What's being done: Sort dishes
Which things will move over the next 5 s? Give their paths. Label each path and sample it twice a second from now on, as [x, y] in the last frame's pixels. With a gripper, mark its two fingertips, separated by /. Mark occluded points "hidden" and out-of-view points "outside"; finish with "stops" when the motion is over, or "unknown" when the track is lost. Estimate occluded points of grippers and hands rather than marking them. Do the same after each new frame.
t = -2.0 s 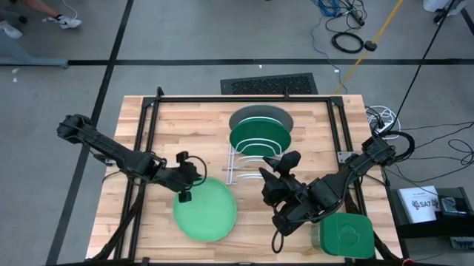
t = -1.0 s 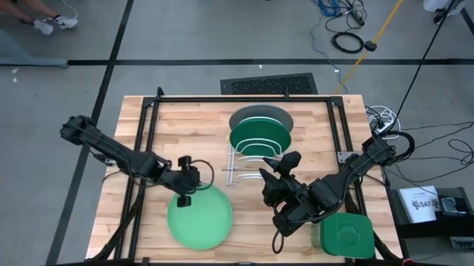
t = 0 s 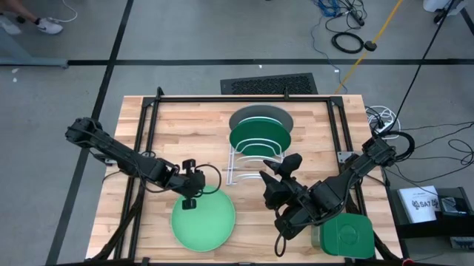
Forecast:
light green plate: [203, 219] [203, 218] [203, 217] [203, 216] [207, 211] [212, 205] [215, 202] [218, 194] [225, 167] [238, 141] [252, 134]
robot's left gripper: [204, 185]/[204, 188] [204, 183]/[204, 189] [205, 182]/[205, 188] [206, 183]/[206, 184] [213, 179]/[213, 179] [218, 174]/[218, 174] [217, 173]/[217, 173] [216, 168]/[216, 168] [204, 135]/[204, 135] [210, 117]/[210, 117] [222, 107]/[222, 107]

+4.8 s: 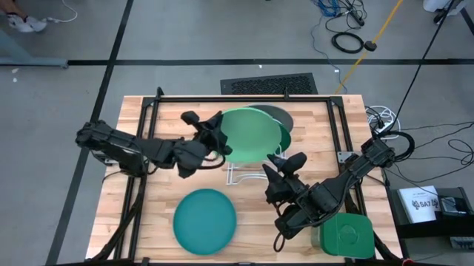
light green plate: [249, 135] [256, 133] [260, 142] [262, 148] [259, 151] [251, 152] [251, 151] [252, 151] [262, 157] stops
robot's left gripper: [221, 111]/[221, 111] [230, 113]/[230, 113] [243, 123]/[243, 123] [248, 129]/[248, 129] [249, 130]/[251, 133] [246, 129]/[249, 134] [248, 127]/[252, 133] [249, 129]/[253, 135] [264, 148]/[266, 155] [250, 171]/[251, 179] [197, 183]/[197, 191]

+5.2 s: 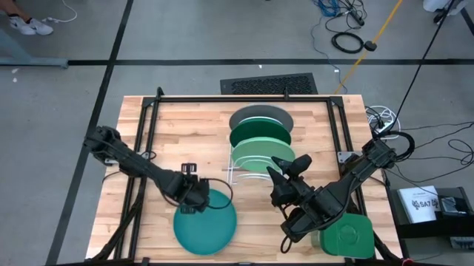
teal plate: [205, 222] [205, 222] [206, 222] [206, 221] [212, 207] [218, 191] [239, 151] [258, 154] [261, 166] [258, 168] [254, 169]
robot's left gripper: [196, 183]/[196, 190] [204, 187]/[204, 194] [212, 186]/[211, 193] [209, 189]/[209, 193] [208, 189]/[208, 189] [209, 158]/[209, 158] [214, 128]/[214, 128] [232, 133]/[232, 133] [245, 148]/[245, 148] [245, 148]/[247, 152] [239, 148]/[245, 157]

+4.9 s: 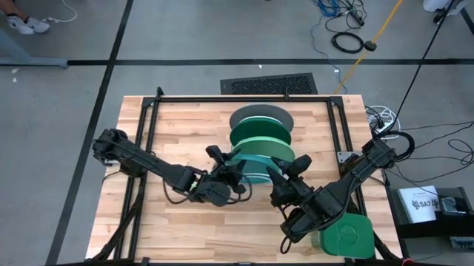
robot's left gripper: [241, 148]/[246, 157] [245, 145]/[251, 154] [254, 145]/[260, 156] [250, 147]/[256, 159] [219, 160]/[221, 168] [208, 187]/[208, 187] [186, 177]/[186, 177] [182, 164]/[182, 164] [182, 156]/[182, 156] [187, 157]/[187, 157] [189, 159]/[189, 159]
robot's right gripper: [267, 166]/[272, 158] [267, 166]/[272, 157] [267, 165]/[272, 157] [267, 166]/[272, 157] [263, 182]/[265, 173] [244, 213]/[244, 213] [275, 188]/[275, 188] [305, 160]/[305, 160] [312, 155]/[312, 155] [307, 167]/[307, 167] [306, 173]/[306, 173]

